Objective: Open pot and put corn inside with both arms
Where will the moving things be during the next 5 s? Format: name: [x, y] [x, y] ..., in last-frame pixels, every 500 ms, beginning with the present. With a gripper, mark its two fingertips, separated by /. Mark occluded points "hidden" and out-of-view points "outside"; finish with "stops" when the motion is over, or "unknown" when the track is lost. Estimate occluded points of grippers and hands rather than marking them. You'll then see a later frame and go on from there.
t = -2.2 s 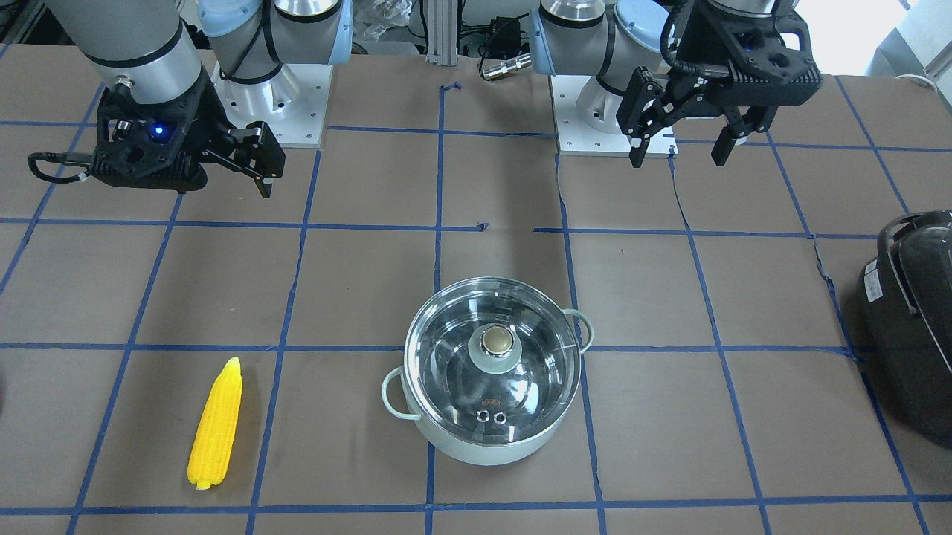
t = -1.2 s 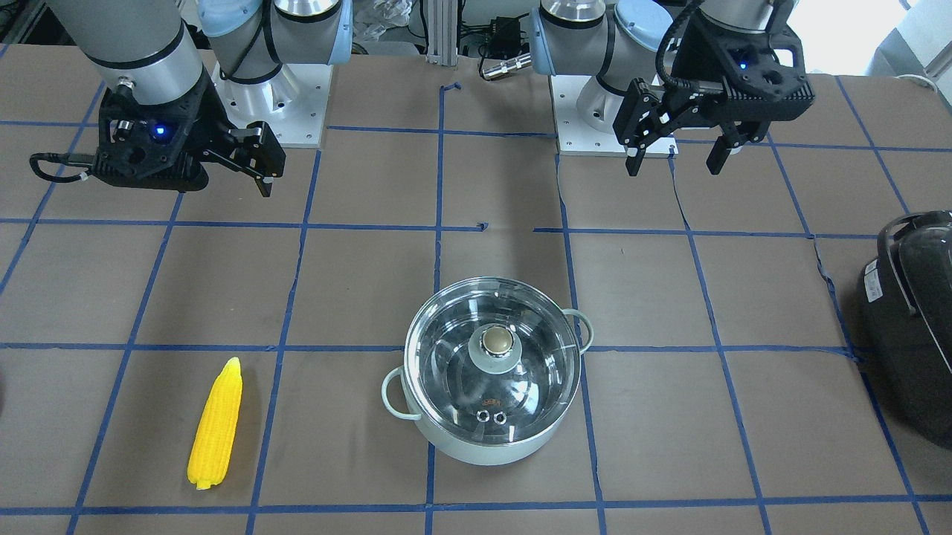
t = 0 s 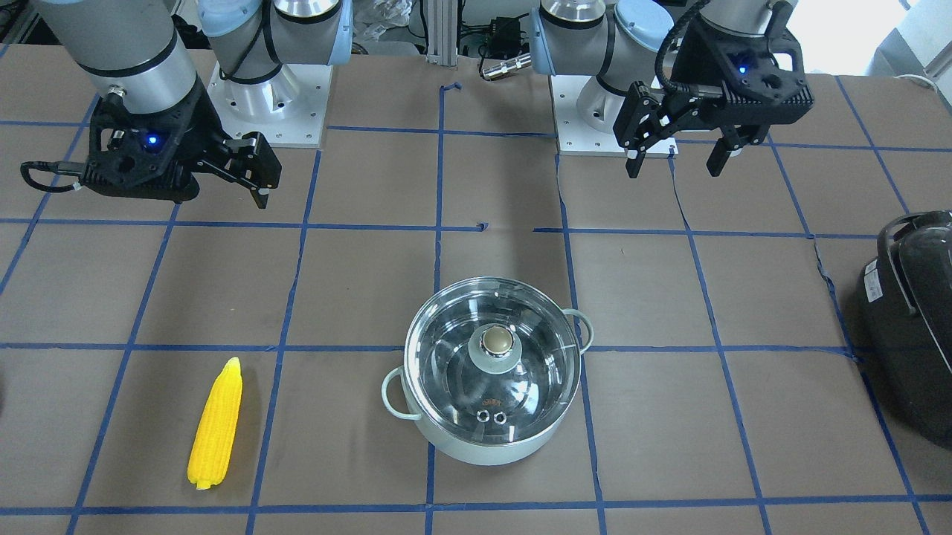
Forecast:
robot's left gripper: [707, 173]/[633, 175] [706, 173]/[632, 175] [706, 174]/[632, 175] [706, 174]/[632, 175] [706, 173]/[632, 175] [705, 173]/[631, 175] [704, 174]/[631, 175] [687, 199]/[612, 198] [605, 299]/[531, 299] [540, 348]/[471, 350] [534, 358]/[467, 360]
robot's right gripper: [242, 212]/[166, 206] [226, 217]/[150, 207] [234, 205]/[157, 197] [239, 195]/[163, 188] [240, 195]/[164, 188] [241, 195]/[164, 188] [240, 196]/[164, 188] [239, 212]/[164, 204] [234, 299]/[159, 292] [239, 374]/[171, 368] [236, 402]/[173, 400]

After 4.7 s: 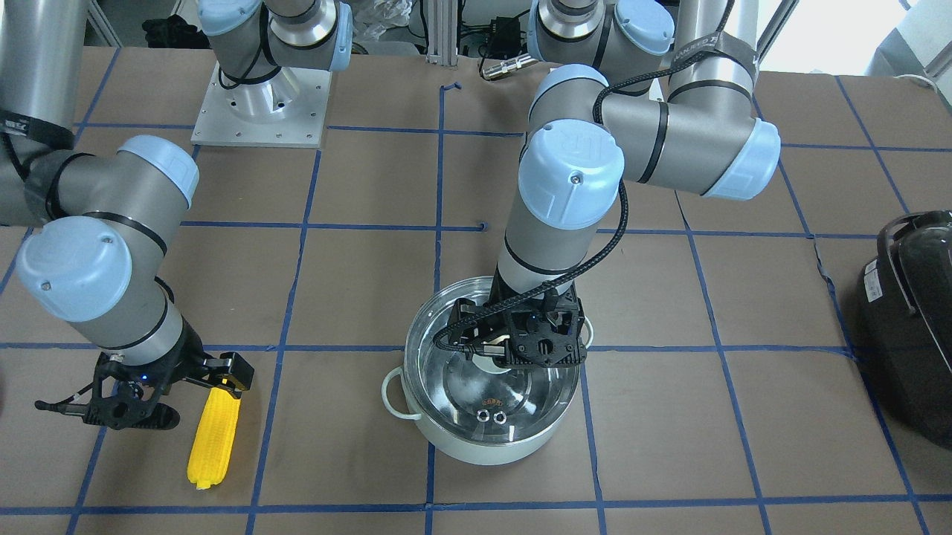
yellow corn cob: [216, 424] [216, 424] [216, 424] [213, 426] [213, 425] [214, 424] [319, 392] [412, 372] [476, 365] [490, 368] [482, 374]
glass pot lid: [492, 358] [492, 358] [492, 358] [492, 358] [512, 351] [540, 340] [659, 349] [717, 361] [723, 369] [722, 375] [718, 379]
robot's left gripper: [537, 354]/[470, 356] [530, 358]/[464, 359] [522, 357]/[464, 358] [513, 358]/[476, 358] [512, 357]/[476, 357] [540, 332]/[501, 332] [699, 341]/[661, 345] [761, 366]/[729, 368] [747, 373]/[718, 373] [750, 374]/[721, 374] [758, 377]/[711, 377]
robot's right gripper: [235, 390]/[168, 385] [241, 405]/[180, 403] [247, 409]/[188, 407] [233, 419]/[203, 417] [219, 425]/[191, 423] [217, 423]/[188, 420] [336, 385]/[312, 381] [451, 359]/[427, 355] [498, 355]/[475, 352] [509, 353]/[475, 352] [518, 348]/[452, 348]

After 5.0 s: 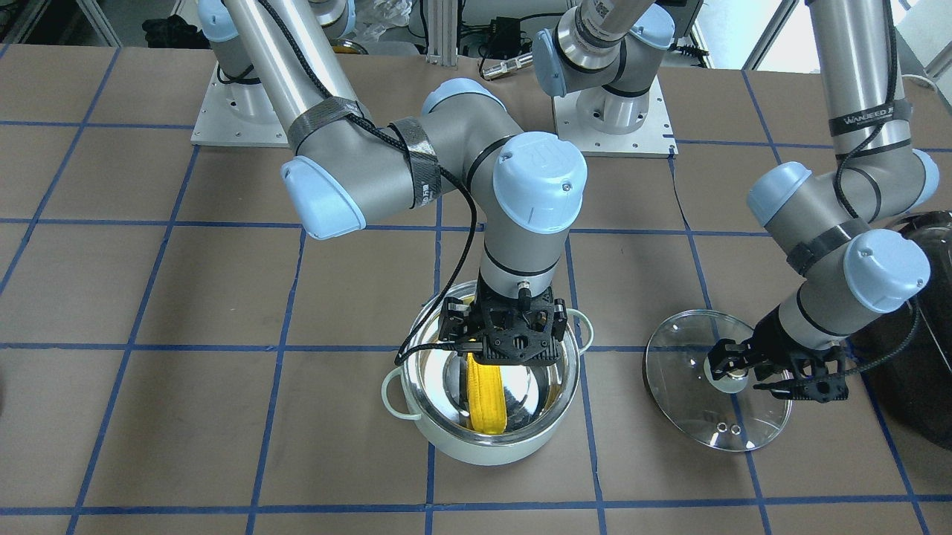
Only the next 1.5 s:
robot's left gripper: [756, 377]/[712, 377] [763, 366]/[705, 368] [712, 273]/[639, 273] [695, 186]/[619, 183]
robot's right gripper: [519, 348]/[454, 348] [451, 309]/[379, 307] [327, 252]/[251, 243] [284, 202]/[209, 195]

